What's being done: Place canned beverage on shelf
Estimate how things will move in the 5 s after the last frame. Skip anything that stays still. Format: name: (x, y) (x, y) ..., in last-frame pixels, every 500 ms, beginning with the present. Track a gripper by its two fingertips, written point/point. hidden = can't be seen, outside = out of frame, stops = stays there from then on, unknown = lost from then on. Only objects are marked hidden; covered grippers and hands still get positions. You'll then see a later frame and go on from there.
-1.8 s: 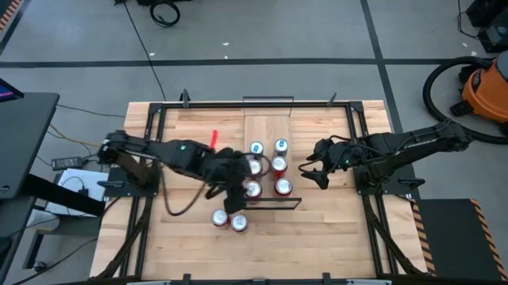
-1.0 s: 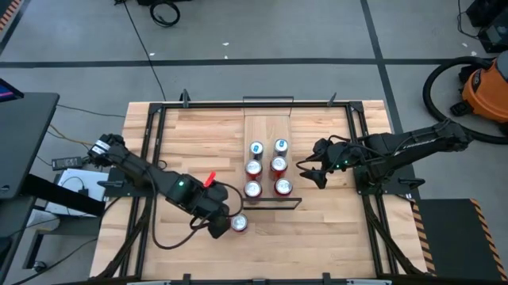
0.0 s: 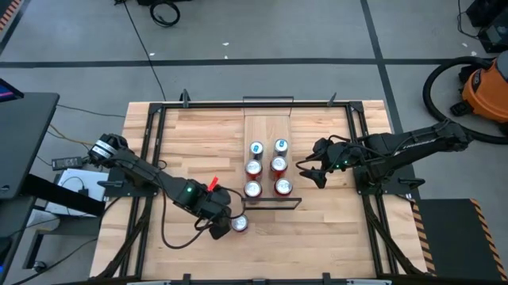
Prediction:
red soda can: hidden hidden hidden hidden (220, 206) (220, 199) (218, 190) stops
robot's left gripper: (215, 207)/(224, 224) (222, 207)/(218, 224) (223, 206)/(218, 223) (221, 202)/(222, 219) (220, 202)/(219, 219) (215, 184)/(216, 201) (218, 180)/(214, 195) (219, 178)/(216, 195) (215, 172)/(218, 191) (206, 181)/(223, 190) (209, 184)/(228, 184)

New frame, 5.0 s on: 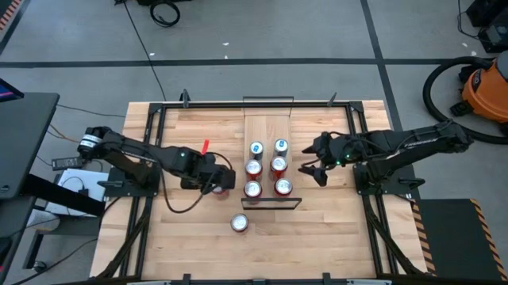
red soda can: (220, 188) (220, 188) (220, 188) (220, 188) hidden hidden hidden hidden (253, 128) (255, 131) (256, 133)
robot's left gripper: (209, 184)/(228, 184) (207, 183)/(227, 182) (206, 185)/(226, 187) (211, 182)/(224, 189) (216, 181)/(218, 198) (218, 178)/(221, 194) (218, 151)/(224, 165) (234, 119)/(241, 131) (249, 115)/(255, 127) (252, 118)/(257, 131) (253, 124)/(257, 136)
robot's right gripper: (298, 169)/(302, 152) (297, 169)/(301, 152) (297, 169)/(300, 152) (296, 168)/(301, 151) (296, 168)/(301, 151) (297, 170)/(300, 152) (297, 160)/(303, 144) (297, 151)/(305, 137) stops

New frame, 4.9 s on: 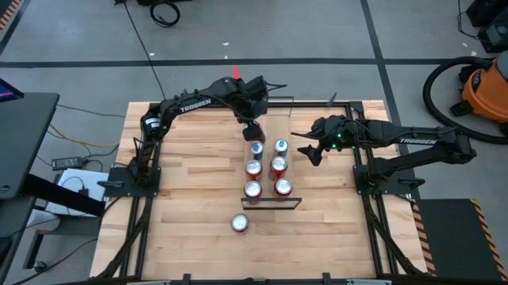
robot's left gripper: (253, 123)/(257, 135) (253, 125)/(257, 138) (257, 124)/(260, 138) (260, 117)/(264, 133) (259, 130)/(262, 149) (240, 201)/(246, 224) (231, 223)/(239, 241) (235, 215)/(243, 233) (249, 215)/(255, 233) (251, 220)/(256, 236) (252, 227)/(259, 242)
robot's right gripper: (297, 149)/(306, 135) (297, 149)/(305, 136) (297, 149)/(305, 136) (297, 149)/(305, 136) (300, 152)/(306, 138) (303, 159)/(308, 143) (302, 164)/(306, 147) (304, 174)/(307, 157) (310, 177)/(313, 160) stops

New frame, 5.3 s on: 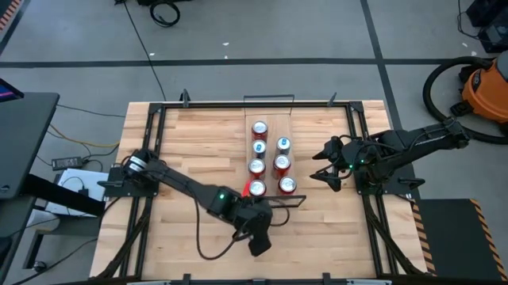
red soda can: hidden (288, 188) (289, 147) (283, 120) (274, 111) (272, 118) (273, 122) stops
robot's left gripper: (260, 223)/(267, 239) (281, 184)/(288, 198) (285, 133)/(294, 143) (275, 98)/(285, 108) (271, 96)/(279, 106) (271, 107)/(277, 119) (273, 111)/(277, 123) (278, 115)/(280, 128) (279, 113)/(281, 128) (278, 112)/(281, 127) (281, 99)/(287, 114)
robot's right gripper: (310, 177)/(313, 159) (309, 168)/(314, 151) (310, 153)/(319, 139) (308, 144)/(319, 131) (308, 139)/(320, 127) (308, 136)/(320, 125) (308, 136)/(320, 125) (308, 136)/(320, 125) (308, 136)/(320, 125) (308, 136)/(320, 125) (304, 138)/(315, 126)

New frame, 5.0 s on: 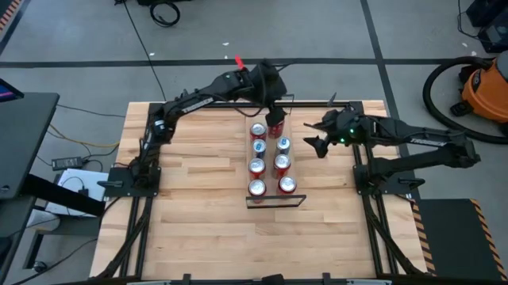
red soda can: (275, 125) (275, 125) (275, 125) (275, 125) (276, 125) (277, 125) (281, 122) (283, 119) stops
robot's left gripper: (281, 99)/(287, 114) (283, 118)/(284, 131) (268, 131)/(269, 140) (250, 124)/(253, 132) (249, 123)/(252, 131) (249, 124)/(252, 132) (246, 127)/(249, 135) (245, 126)/(248, 134) (251, 137)/(253, 145) (250, 134)/(252, 141) (243, 127)/(246, 134)
robot's right gripper: (304, 138)/(315, 126) (293, 133)/(300, 119) (288, 127)/(293, 112) (277, 123)/(283, 107) (272, 127)/(277, 110) (274, 127)/(277, 113) (280, 129)/(282, 116) (281, 120)/(285, 107) (280, 119)/(284, 106) (280, 120)/(285, 106) (280, 116)/(285, 101)

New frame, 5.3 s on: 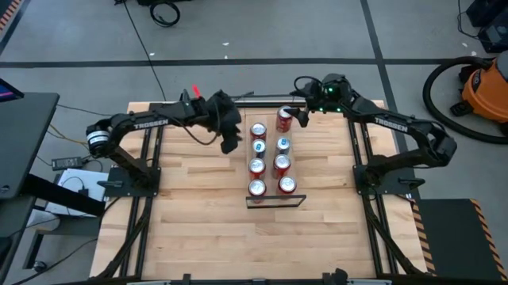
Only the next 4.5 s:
red soda can: (258, 134) (258, 134) (258, 134) (258, 134) (258, 131) (257, 126) stops
robot's left gripper: (240, 132)/(242, 139) (241, 135)/(244, 143) (247, 131)/(252, 144) (252, 133)/(258, 146) (251, 128)/(258, 140) (249, 122)/(257, 134) (248, 118)/(256, 130) (248, 119)/(257, 130) (245, 129)/(250, 141) (249, 153)/(252, 167)
robot's right gripper: (283, 110)/(289, 95) (297, 111)/(305, 96) (297, 113)/(306, 99) (297, 113)/(305, 99) (297, 113)/(305, 99) (296, 118)/(304, 104) (294, 121)/(301, 107) (294, 125)/(302, 112) stops

